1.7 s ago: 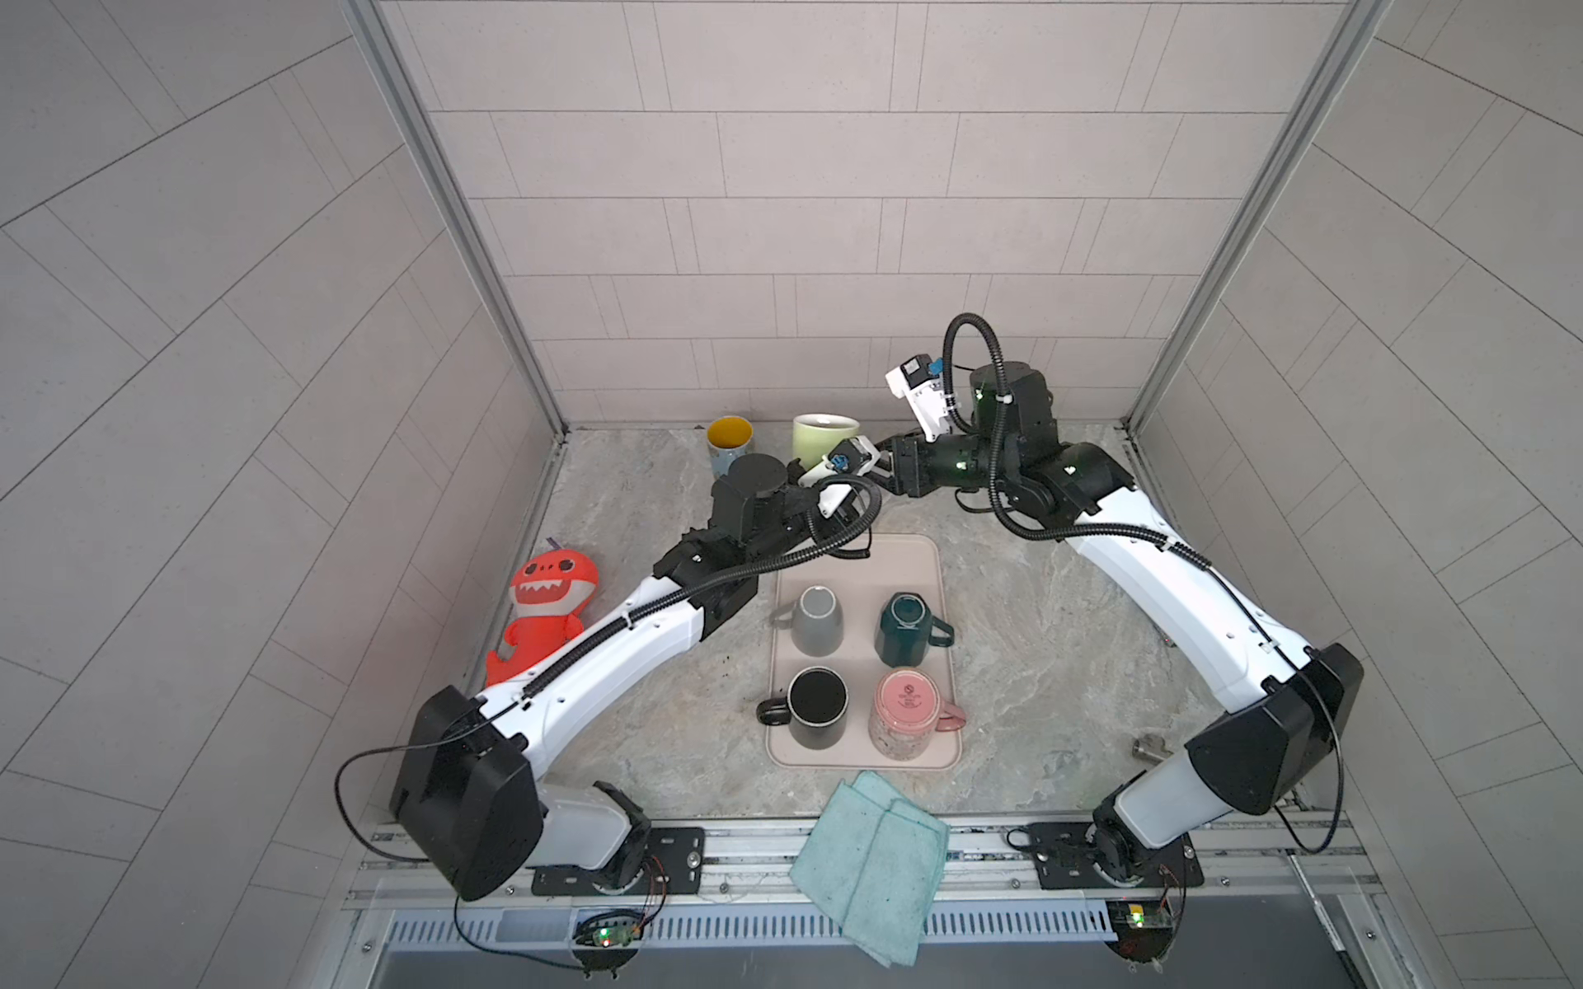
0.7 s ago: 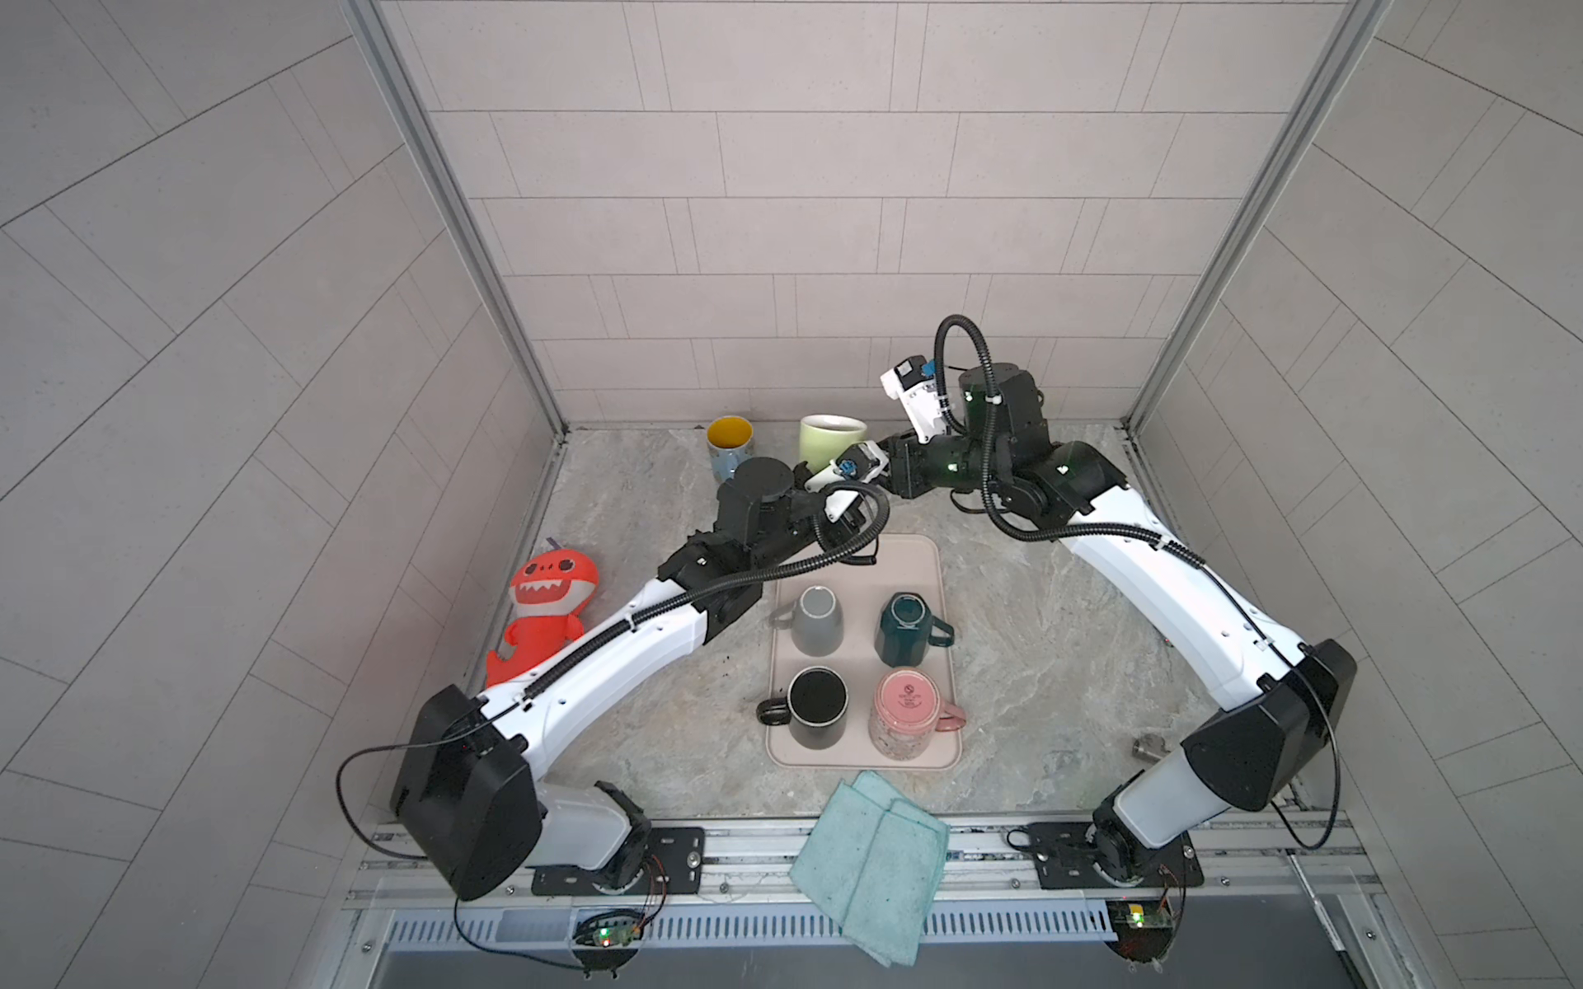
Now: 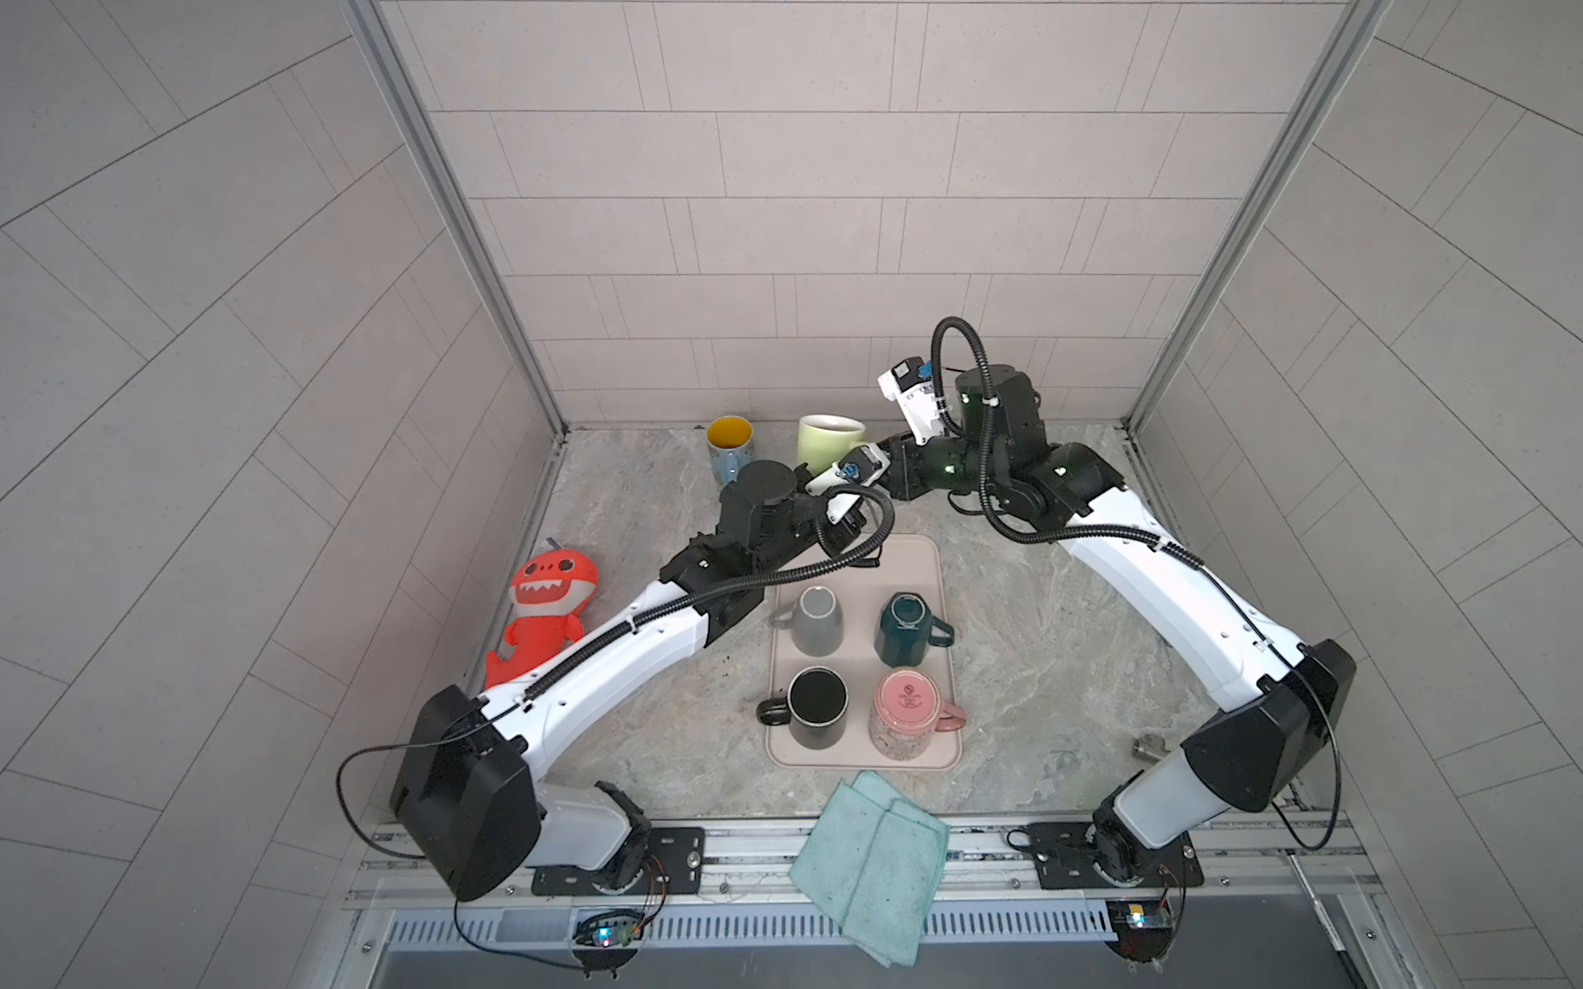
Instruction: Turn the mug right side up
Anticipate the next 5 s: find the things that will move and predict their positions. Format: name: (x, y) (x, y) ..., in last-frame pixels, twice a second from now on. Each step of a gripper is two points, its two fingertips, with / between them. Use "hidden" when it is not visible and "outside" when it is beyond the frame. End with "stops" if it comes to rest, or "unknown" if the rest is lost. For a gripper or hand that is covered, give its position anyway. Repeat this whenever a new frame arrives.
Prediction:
light green mug: (831, 448) (838, 448) (849, 455) (890, 467) (934, 464) (958, 457) (973, 460) stops
left gripper: (816, 472)/(831, 477) (813, 469)/(850, 483) (806, 466)/(860, 492) (787, 469)/(847, 505) (772, 478)/(832, 509) (763, 485)/(820, 510) (754, 487)/(810, 512) (750, 488)/(807, 512) (747, 490)/(804, 512) (744, 493)/(800, 515) (737, 499)/(794, 521)
right gripper: (856, 452)/(856, 462) (863, 452)/(863, 462) (871, 460)/(871, 470) (905, 468)/(903, 478) (943, 468)/(937, 476) (964, 471)/(954, 475) (975, 475)/(965, 477) (980, 481)/(970, 483) (978, 483)/(968, 486) stops

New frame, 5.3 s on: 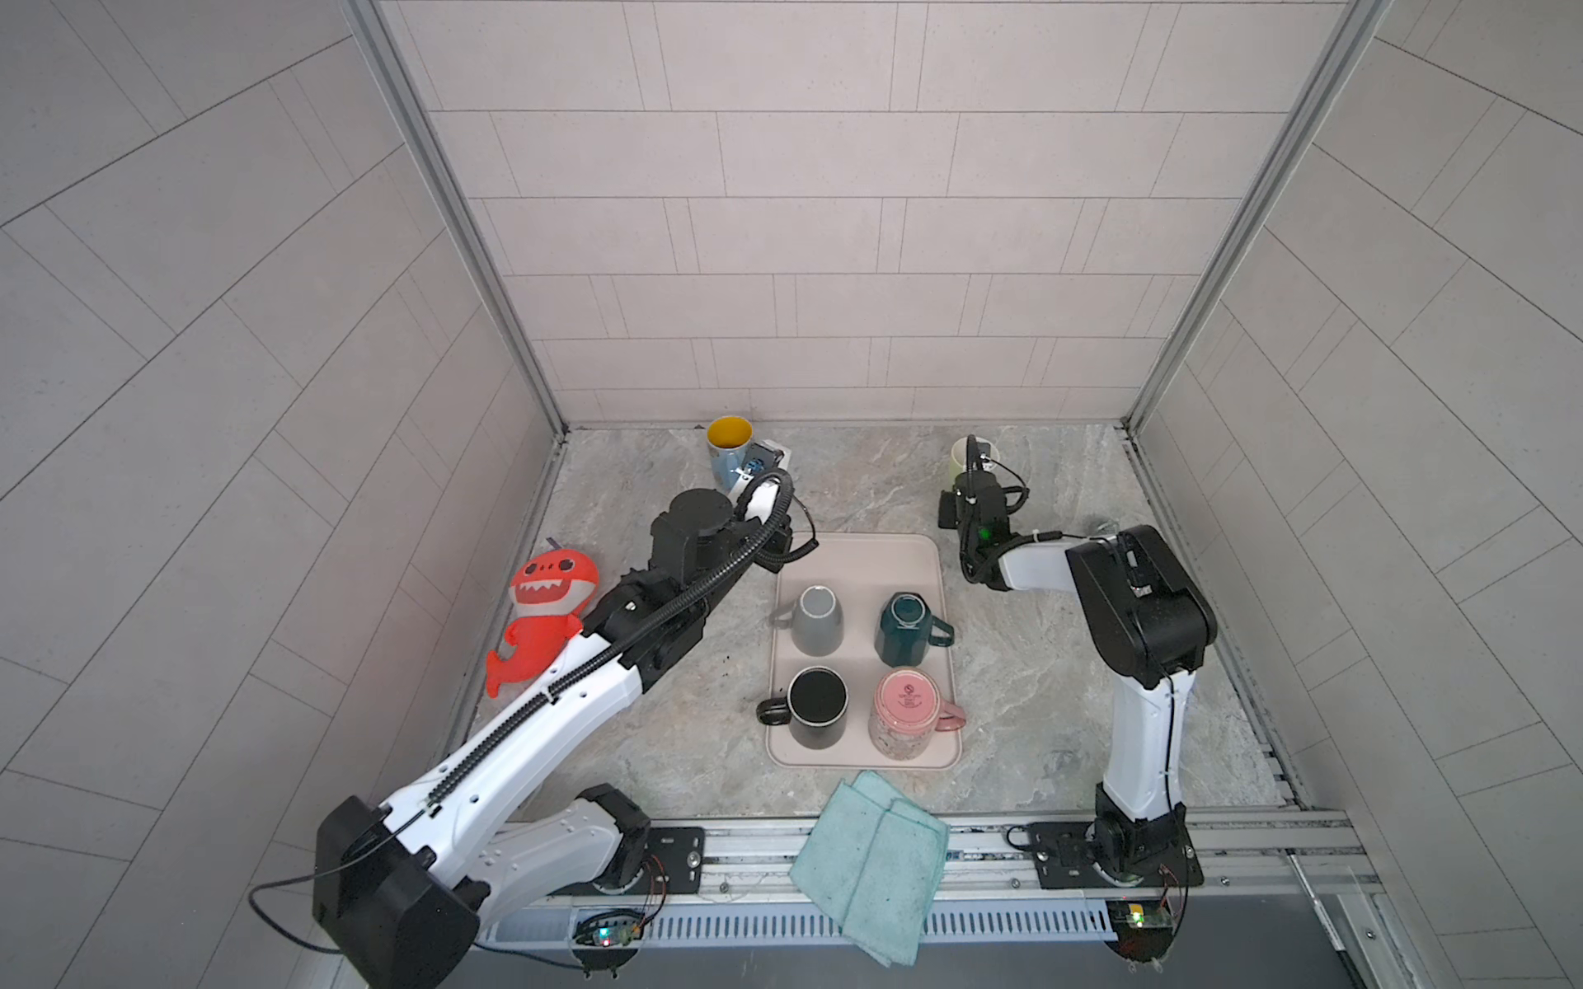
left gripper: (735, 502)/(791, 524) (727, 507)/(787, 529) (722, 512)/(782, 534) (722, 510)/(780, 531) (718, 506)/(774, 525) (712, 504)/(769, 521) (710, 503)/(767, 519) stops
right gripper: (987, 487)/(945, 490) (997, 490)/(950, 492) (999, 494)/(952, 499) (989, 507)/(965, 524) (986, 549)/(987, 576) (963, 584)/(989, 632) (954, 588)/(974, 638) (945, 592)/(959, 644) (934, 600)/(942, 643) (925, 607)/(928, 638) (923, 599)/(935, 624)

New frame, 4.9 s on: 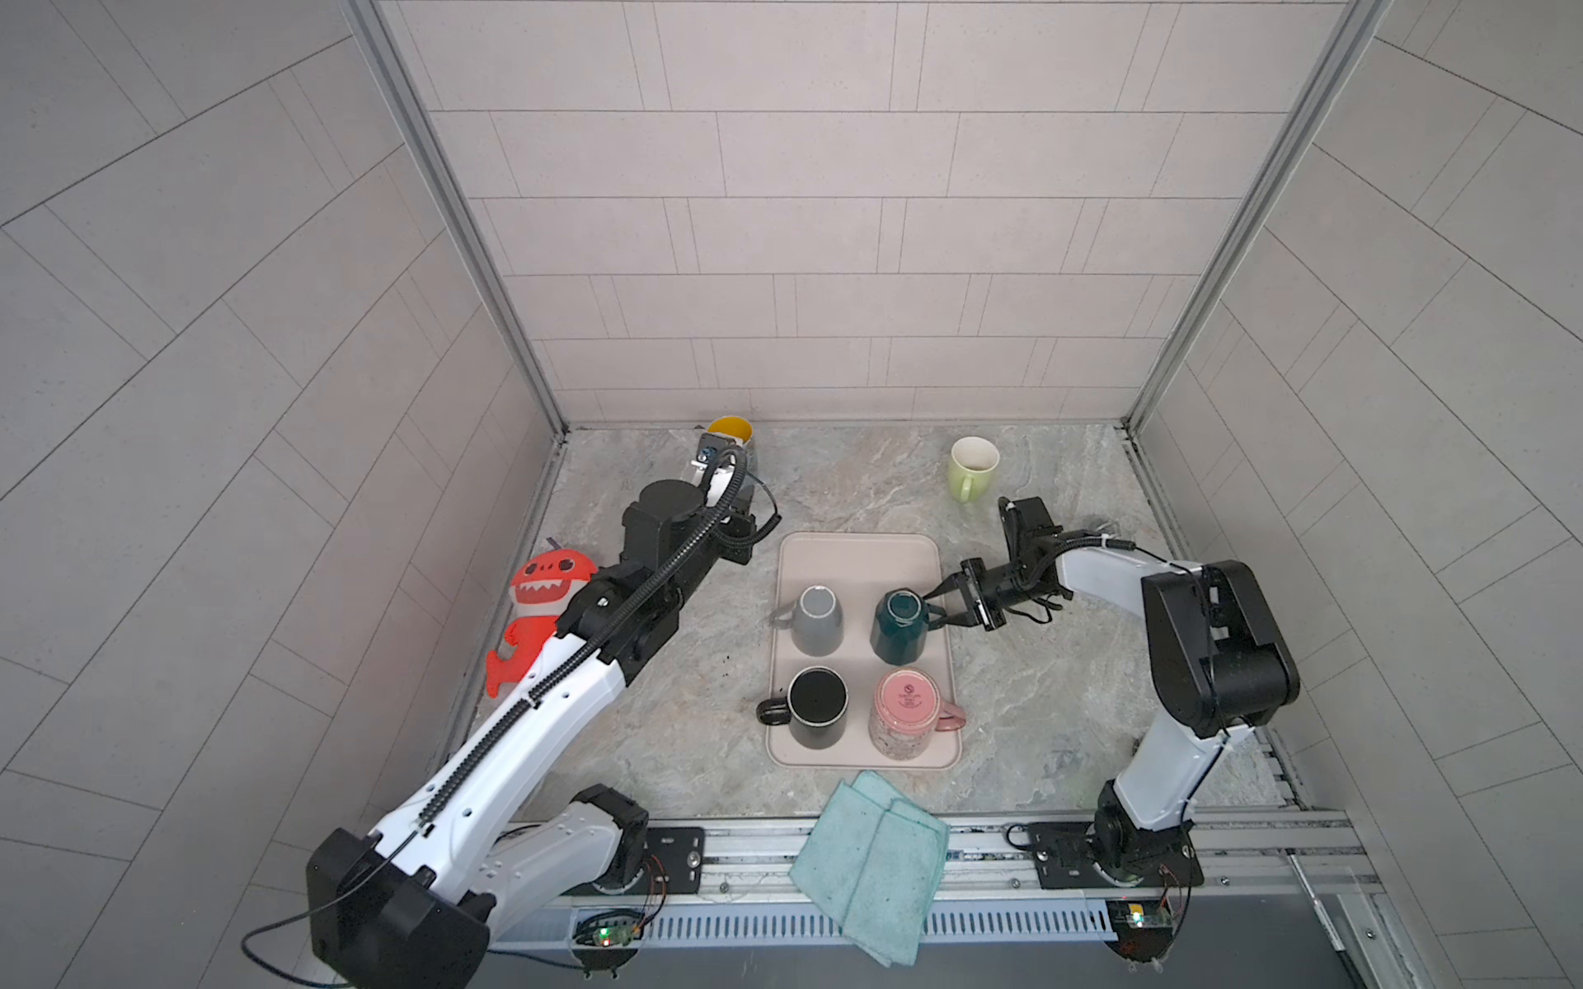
right gripper: (923, 598)/(935, 623) (927, 602)/(933, 627) (927, 609)/(931, 638) (924, 597)/(938, 630) (918, 605)/(940, 639) (915, 608)/(939, 643) (911, 609)/(933, 640) (910, 613)/(928, 640) (914, 617)/(925, 630) (910, 606)/(920, 616) (902, 571)/(909, 581)

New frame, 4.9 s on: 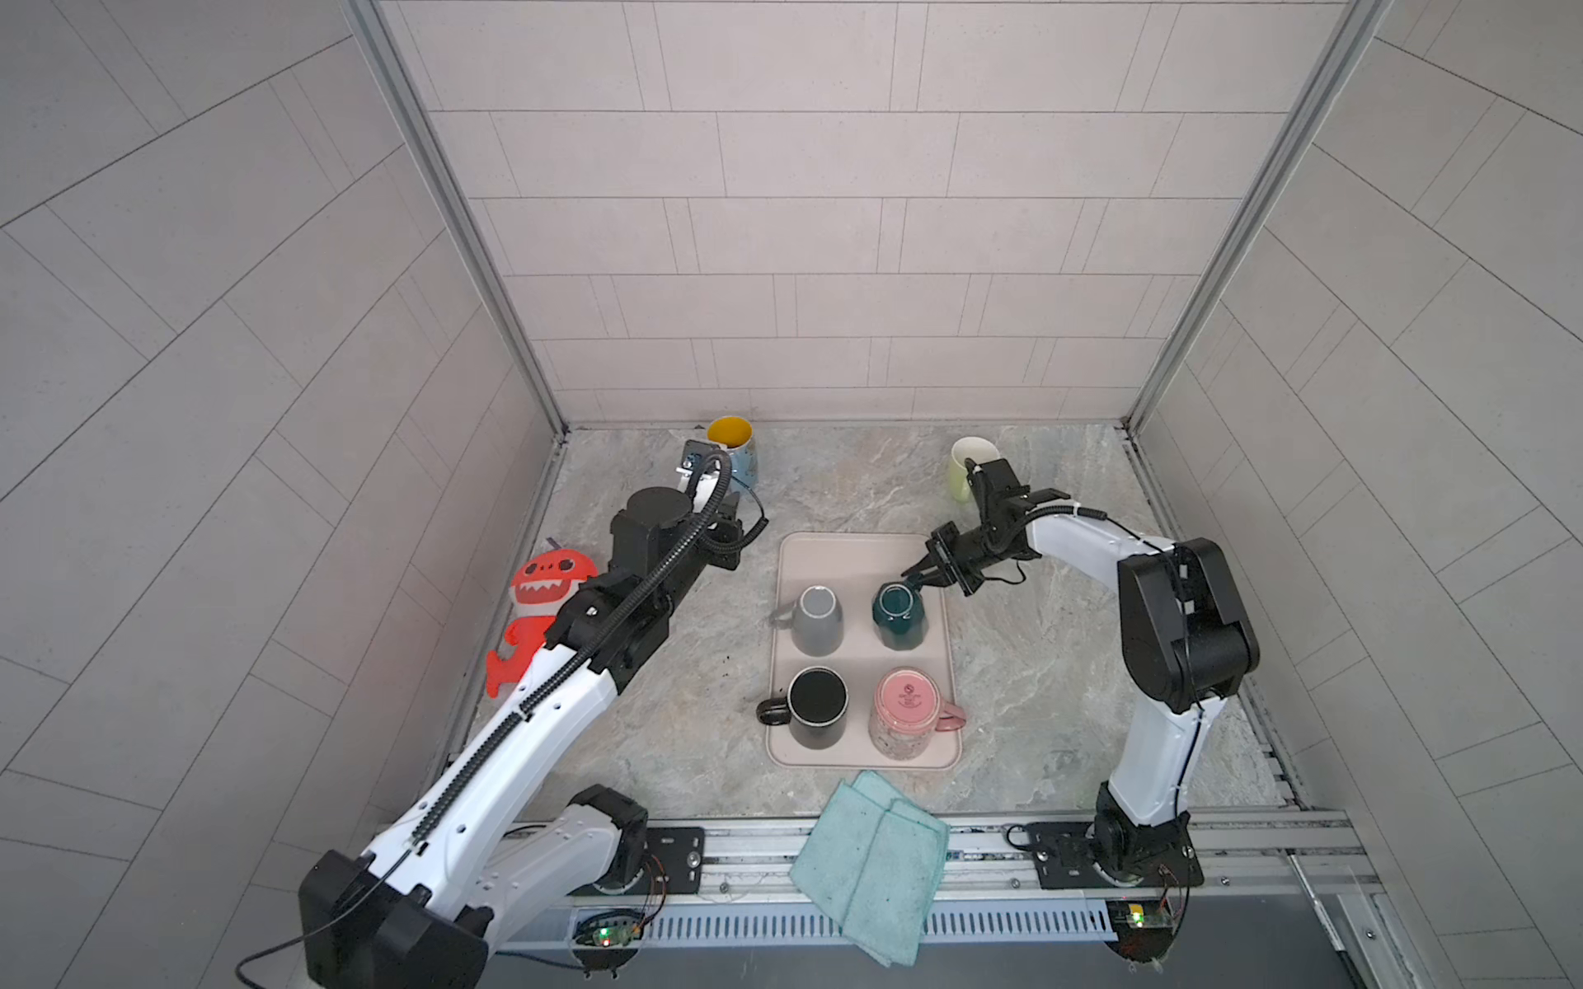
dark teal mug: (900, 613) (908, 598) (909, 572) (904, 545) (895, 533) (882, 527) hidden hidden hidden hidden hidden
left gripper: (688, 504)/(744, 519) (688, 504)/(744, 519) (704, 483)/(746, 485) (739, 448)/(762, 443) (776, 442)/(787, 444) (812, 452)/(814, 464) (837, 469)/(834, 489) (841, 481)/(839, 504) stops
right gripper: (903, 574)/(910, 584) (897, 557)/(905, 567) (887, 532)/(895, 541) (876, 525)/(884, 535) (866, 523)/(873, 533) (854, 517)/(862, 527) (845, 510)/(853, 520) stops

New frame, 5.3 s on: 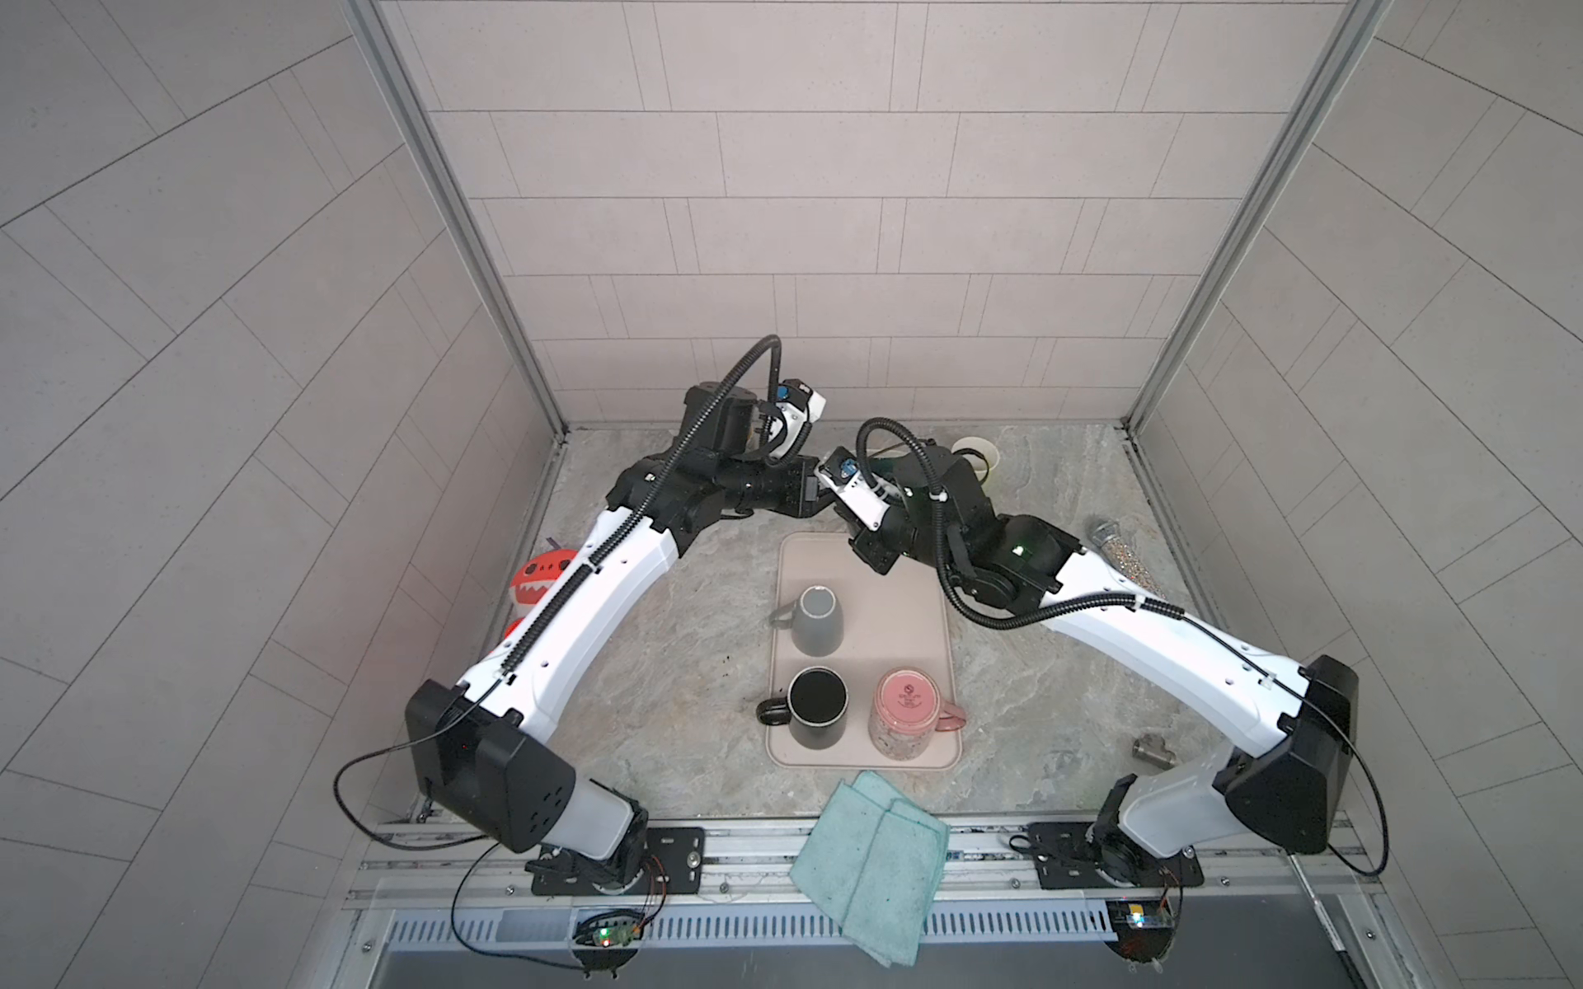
dark teal mug: hidden (853, 514) (847, 497) (826, 473) (809, 462) (804, 458) stops
left gripper: (843, 492)/(841, 499) (835, 493)/(834, 501) (831, 485)/(835, 494) (815, 476)/(824, 482) (802, 474)/(812, 479) (799, 473)/(809, 478) (795, 472)/(805, 477) (788, 474)/(801, 479) (777, 478)/(805, 485) (761, 484)/(810, 495) (743, 485)/(792, 498)
right gripper: (839, 507)/(848, 522) (844, 501)/(863, 538) (892, 498)/(912, 545) (918, 499)/(938, 549) stops

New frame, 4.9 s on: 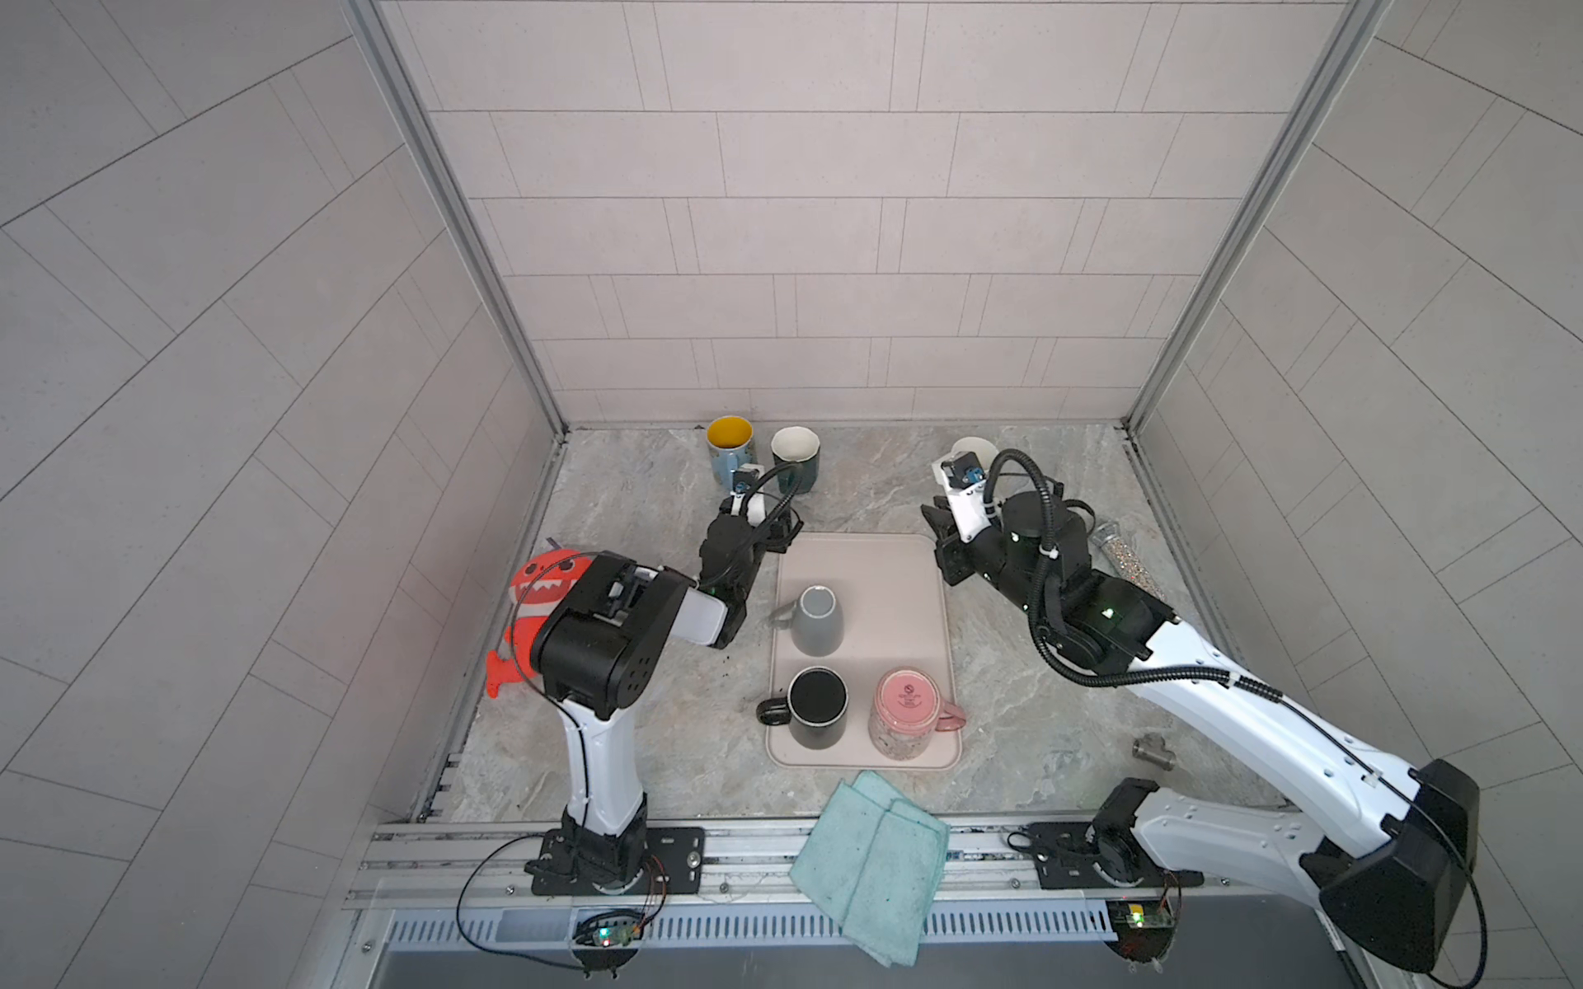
grey mug: (814, 621) (814, 621) (814, 621) (814, 621) (814, 621) (814, 621) (814, 621) (814, 620) (818, 619) (825, 614) (834, 584)
left gripper: (747, 494)/(799, 509) (720, 425)/(744, 425) (764, 559)/(749, 579) (765, 569)/(755, 593) (758, 585)/(749, 607) (769, 600)/(759, 619) (787, 600)/(777, 622) (799, 602)/(789, 626) (797, 607)/(791, 626) (803, 605)/(801, 616) (811, 574)/(809, 584)
right gripper: (920, 507)/(935, 549) (913, 509)/(937, 551) (910, 532)/(937, 566) (908, 538)/(936, 571) (900, 541)/(930, 571) (902, 543)/(931, 572) (907, 544)/(935, 574) (912, 544)/(939, 574) (920, 544)/(945, 574) stops

